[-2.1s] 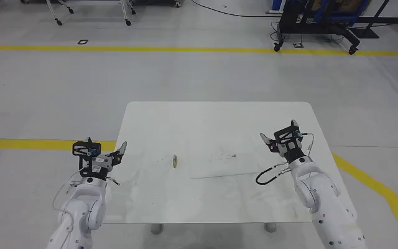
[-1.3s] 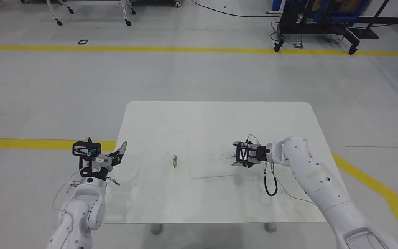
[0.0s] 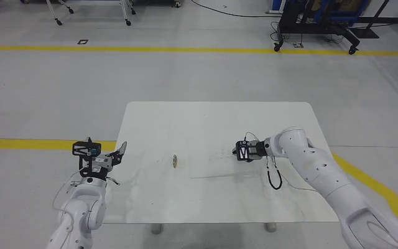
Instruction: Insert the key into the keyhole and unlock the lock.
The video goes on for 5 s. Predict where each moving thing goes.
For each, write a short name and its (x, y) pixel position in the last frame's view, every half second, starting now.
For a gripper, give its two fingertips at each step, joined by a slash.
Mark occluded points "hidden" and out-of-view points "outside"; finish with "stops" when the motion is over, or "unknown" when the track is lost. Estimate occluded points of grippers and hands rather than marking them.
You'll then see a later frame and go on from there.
small silver key: (234, 154) (238, 150) (233, 142) (224, 134) (213, 130) (209, 127) (210, 125) (210, 125) (209, 126) (204, 129) (203, 126)
robot's left gripper: (89, 138)/(129, 142) (89, 138)/(129, 142) (89, 138)/(129, 142) (90, 138)/(130, 142) (172, 117)/(172, 138) (197, 118)/(188, 129) (204, 125)/(205, 135) (204, 125)/(205, 135) (198, 118)/(201, 134) (196, 118)/(200, 139) (202, 122)/(204, 130)
robot's right gripper: (233, 154)/(233, 154) (237, 150)/(237, 150) (232, 142)/(232, 142) (231, 136)/(231, 136) (213, 131)/(213, 130) (216, 121)/(216, 121) (214, 122)/(214, 122) (214, 122)/(214, 122) (214, 122)/(214, 122) (208, 126)/(208, 126) (206, 123)/(206, 123)

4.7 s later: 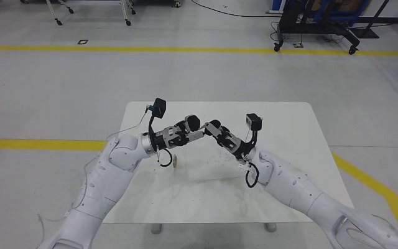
small silver key: (203, 126) (202, 126) (200, 126) (198, 127) (202, 138) (207, 146) (208, 147) (218, 142) (232, 135) stops
robot's left gripper: (199, 120)/(203, 135) (203, 125)/(203, 126) (201, 124)/(201, 125) (194, 124)/(194, 124) (202, 140)/(202, 141) (206, 146)/(206, 146) (207, 146)/(207, 146) (201, 136)/(203, 146) (164, 143)/(189, 162) (161, 151)/(188, 165) (172, 157)/(181, 162)
robot's right gripper: (207, 124)/(207, 124) (206, 124)/(206, 124) (208, 124)/(207, 122) (214, 133)/(209, 120) (218, 153)/(219, 128) (210, 155)/(211, 142) (208, 149)/(208, 147) (216, 139)/(216, 139) (234, 134)/(234, 134) stops

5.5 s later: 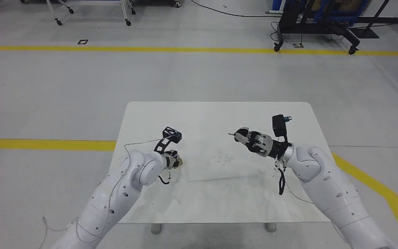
small silver key: (234, 134) (234, 134) (217, 123) (212, 121) (216, 116) (217, 114) (213, 120) (208, 120) (208, 120) (212, 121) (229, 124)
brass padlock: (178, 161) (187, 153) (197, 134) (198, 132) (199, 121) (200, 116) (200, 109) (200, 108) (201, 110) (202, 114) (204, 121)
robot's left gripper: (178, 157)/(178, 157) (188, 149)/(189, 149) (200, 128)/(200, 128) (202, 125)/(202, 125) (204, 113)/(203, 112) (205, 111)/(205, 110) (203, 103)/(203, 102) (202, 101)/(202, 101) (203, 101)/(203, 100) (203, 107)/(203, 107) (208, 113)/(208, 113)
robot's right gripper: (234, 134)/(234, 134) (234, 134)/(234, 134) (218, 122)/(218, 122) (213, 120)/(213, 120) (219, 115)/(219, 115) (220, 113)/(220, 113) (215, 118)/(215, 118) (210, 118)/(210, 118) (210, 116)/(210, 116) (212, 122)/(212, 122) (231, 123)/(231, 123)

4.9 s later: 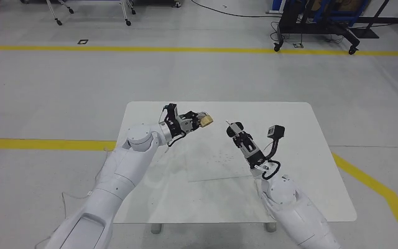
small silver key: (229, 123) (224, 132) (216, 142) (214, 138) (213, 138) (212, 137) (212, 136) (212, 135) (214, 133) (215, 130) (214, 128)
brass padlock: (205, 120) (205, 126) (207, 130) (207, 132) (207, 132) (207, 132) (207, 133) (208, 132) (208, 130) (210, 127) (210, 127)
robot's left gripper: (208, 113)/(208, 113) (208, 124)/(208, 124) (210, 127)/(210, 126) (209, 128)/(209, 127) (209, 128)/(209, 128) (209, 128)/(209, 128) (209, 129)/(209, 129) (210, 129)/(210, 129) (211, 125)/(211, 125) stops
robot's right gripper: (232, 122)/(232, 123) (226, 135)/(226, 135) (218, 140)/(218, 141) (216, 136)/(216, 137) (215, 136)/(215, 136) (215, 135)/(215, 135) (214, 135)/(214, 135) (213, 132)/(214, 135) (213, 124)/(213, 138) (225, 127)/(225, 127) (219, 121)/(219, 121)

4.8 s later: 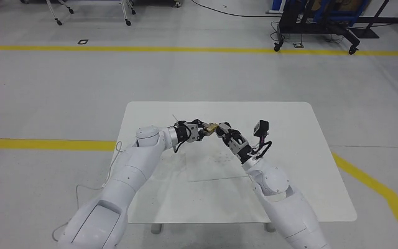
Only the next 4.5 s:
small silver key: (214, 129) (214, 127) (212, 119) (212, 121) (213, 123) (214, 123) (212, 124) (203, 132) (212, 155) (213, 156)
brass padlock: (210, 128) (210, 126) (209, 113) (208, 115) (210, 117) (210, 116) (208, 117) (202, 125) (209, 150) (210, 152)
robot's left gripper: (214, 124)/(214, 124) (214, 122)/(214, 121) (212, 107)/(212, 107) (211, 108)/(211, 108) (212, 110)/(212, 109) (212, 109)/(212, 109) (211, 107)/(211, 107) (208, 111)/(208, 111) (206, 147)/(206, 147) (200, 143)/(221, 142)
robot's right gripper: (220, 123)/(220, 123) (221, 119)/(221, 119) (229, 114)/(218, 129) (222, 115)/(210, 133) (215, 122)/(215, 122) (216, 122)/(216, 122) (216, 123)/(216, 124) (257, 107)/(236, 128) (268, 104)/(245, 125) (269, 104)/(245, 125)

